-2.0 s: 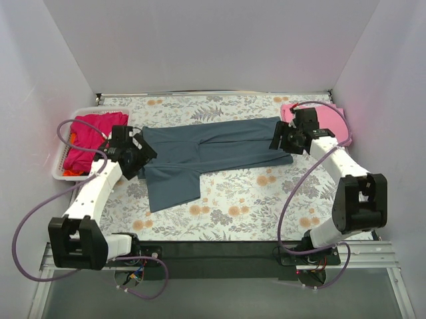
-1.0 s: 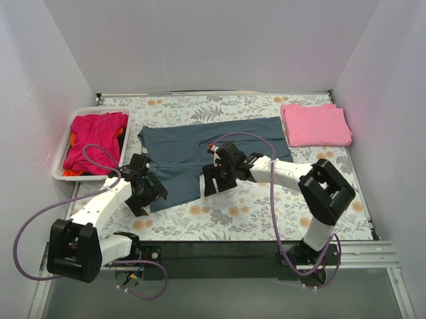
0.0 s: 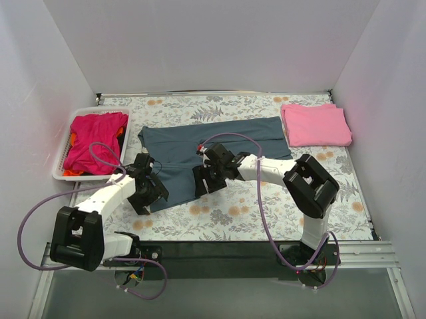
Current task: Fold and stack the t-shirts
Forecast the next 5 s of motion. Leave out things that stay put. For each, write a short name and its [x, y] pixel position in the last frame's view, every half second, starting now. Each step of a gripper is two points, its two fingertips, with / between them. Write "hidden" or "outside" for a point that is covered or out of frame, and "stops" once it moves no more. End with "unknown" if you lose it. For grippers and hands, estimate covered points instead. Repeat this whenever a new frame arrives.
dark blue-grey t-shirt: [206, 156] [206, 156] [206, 156] [207, 154] [212, 148] stops
robot's left gripper: [149, 213]/[166, 201] [151, 212]/[161, 205] [156, 209]/[161, 205] [159, 199]/[163, 197] [162, 162]/[166, 160] [162, 142]/[165, 140] [161, 138]/[165, 136] [162, 131]/[166, 129] [164, 137]/[168, 135] [161, 133]/[173, 126] [163, 144]/[171, 138]
robot's right gripper: [196, 196]/[208, 192] [193, 195]/[203, 193] [191, 199]/[197, 197] [196, 198]/[197, 198] [201, 163]/[202, 163] [198, 148]/[199, 148] [199, 139]/[201, 139] [200, 139]/[201, 139] [203, 137]/[205, 136] [204, 136]/[211, 135] [187, 136]/[193, 134]

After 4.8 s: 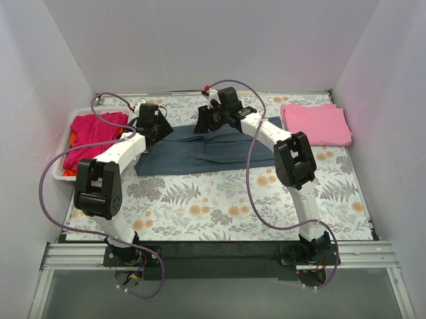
robot's left gripper: [160, 137]/[171, 129] [165, 168]/[172, 162] [165, 168]/[172, 163] [167, 146]/[175, 141] [171, 140]/[179, 135] [172, 130]/[180, 126] [174, 135]/[186, 129] [209, 160]/[223, 157] [213, 162]/[227, 159] [219, 156]/[232, 152] [219, 149]/[231, 143]
robot's right gripper: [194, 132]/[200, 129] [184, 145]/[189, 143] [201, 127]/[208, 126] [229, 122]/[237, 121] [237, 150]/[245, 150] [239, 155]/[247, 154] [241, 157]/[249, 156] [262, 154]/[271, 156] [277, 152]/[287, 157] [277, 151]/[287, 155] [273, 150]/[282, 154]

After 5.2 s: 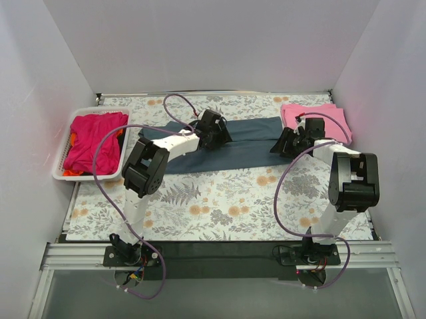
dark blue-grey t-shirt: [214, 146] [214, 146] [214, 146] [214, 147] [214, 147] [214, 156] [213, 158] [212, 159] [210, 160] [201, 159] [201, 159]
robot's left gripper: [219, 146]/[231, 140] [196, 137]/[209, 130] [161, 170]/[172, 162] [153, 167]/[165, 158] [165, 160]/[177, 152] [167, 135]/[180, 129] [172, 121]/[188, 116] [181, 121]/[195, 116] [183, 130]/[197, 126] [180, 123]/[197, 120] [163, 129]/[184, 119]
robot's right gripper: [271, 151]/[280, 154] [269, 150]/[278, 153] [269, 154]/[278, 157] [275, 158]/[285, 161] [263, 161]/[273, 161] [243, 200]/[253, 196] [228, 218]/[237, 210] [231, 204]/[237, 200] [217, 222]/[221, 217] [190, 223]/[195, 217] [240, 186]/[250, 182]

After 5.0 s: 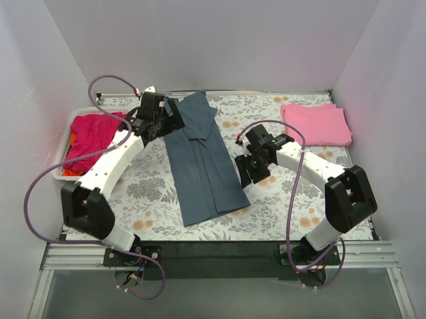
dark blue-grey t-shirt: [201, 159] [201, 159] [201, 159] [202, 159] [202, 158] [204, 155] [204, 152] [203, 147] stops
robot's left gripper: [163, 134]/[183, 124] [168, 210]/[187, 202] [176, 219]/[193, 213] [181, 224]/[188, 222] [182, 229]/[186, 228] [186, 213]/[189, 211] [173, 169]/[176, 167] [172, 156]/[174, 155] [172, 157]/[175, 156] [167, 150]/[185, 141] [189, 177]/[200, 175]
robot's right gripper: [242, 187]/[252, 183] [244, 198]/[253, 195] [242, 200]/[251, 199] [243, 204]/[247, 203] [253, 218]/[254, 217] [246, 195]/[247, 195] [234, 153]/[235, 153] [233, 147]/[234, 147] [231, 145]/[232, 145] [229, 145]/[236, 144] [213, 158]/[218, 156]

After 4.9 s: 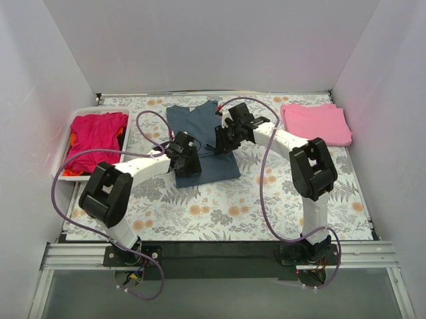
dark blue-grey t-shirt: [203, 145] [203, 145] [203, 145] [203, 145] [200, 152] [199, 158] [202, 161] [206, 164] [206, 164] [206, 164] [209, 167]
robot's left gripper: [189, 175]/[200, 172] [190, 178]/[201, 175] [188, 172]/[198, 170] [182, 180]/[190, 177] [179, 193]/[187, 189] [170, 198]/[181, 192] [167, 203]/[178, 197] [174, 209]/[186, 203] [176, 210]/[186, 206] [181, 208]/[185, 207] [181, 208]/[184, 207]
robot's right gripper: [215, 154]/[220, 152] [206, 146]/[211, 145] [219, 132]/[225, 132] [222, 170]/[225, 170] [237, 194]/[240, 196] [226, 173]/[229, 173] [235, 189]/[239, 190] [245, 183]/[254, 183] [244, 195]/[255, 193] [240, 199]/[249, 196] [243, 199]/[244, 199]

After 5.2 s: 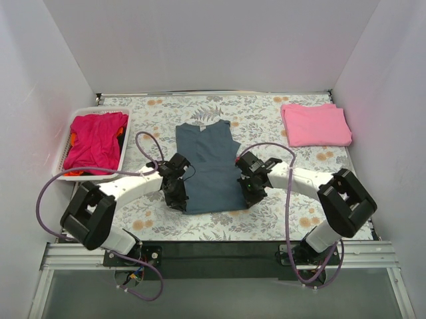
dark blue-grey t-shirt: [211, 168] [214, 166] [215, 162] [214, 159] [214, 158] [214, 156] stops
robot's left gripper: [183, 210]/[186, 210] [186, 201]/[189, 200] [180, 164]/[183, 162] [180, 152]/[183, 151] [181, 147]/[184, 146] [175, 146]/[186, 141] [183, 137]/[194, 133] [187, 135]/[195, 131] [183, 143]/[196, 135] [189, 171]/[196, 165] [189, 180]/[197, 173]
robot's right gripper: [249, 206]/[250, 206] [253, 199]/[254, 199] [250, 159]/[251, 159] [246, 144]/[247, 144] [243, 142]/[244, 141] [242, 138]/[249, 137] [233, 138]/[240, 137] [231, 136]/[236, 136] [229, 141]/[233, 142] [227, 170]/[230, 172] [233, 144]/[235, 145]

